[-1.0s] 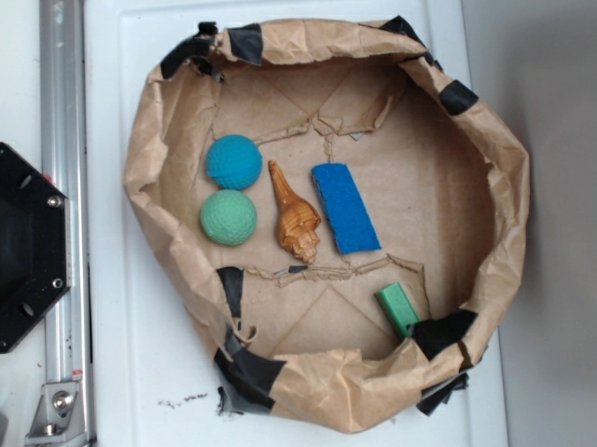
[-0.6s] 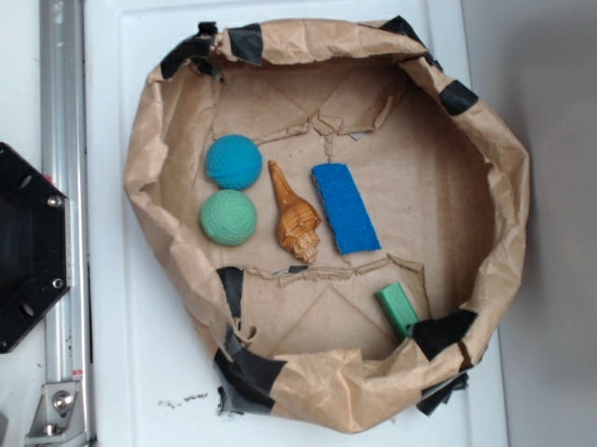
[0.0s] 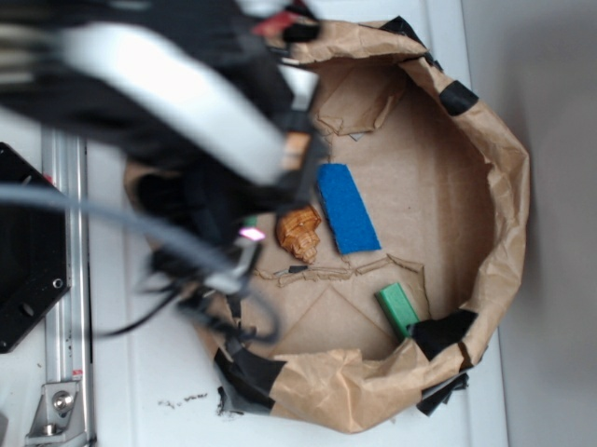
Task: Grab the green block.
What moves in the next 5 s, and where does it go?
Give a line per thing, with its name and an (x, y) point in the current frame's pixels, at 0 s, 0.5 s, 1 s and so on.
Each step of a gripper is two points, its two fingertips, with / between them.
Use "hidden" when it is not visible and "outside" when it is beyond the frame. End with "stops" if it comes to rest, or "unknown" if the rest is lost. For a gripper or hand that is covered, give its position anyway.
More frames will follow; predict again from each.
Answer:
robot gripper: (285, 140)/(258, 219) (373, 177)/(328, 245) (418, 261)/(359, 307) (416, 282)/(367, 318) (414, 304)/(375, 328) (373, 254)/(337, 292) (334, 182)/(285, 244) (405, 235)/(350, 287) (416, 294)/(364, 337) (395, 311)/(375, 331) (361, 277)/(350, 303)

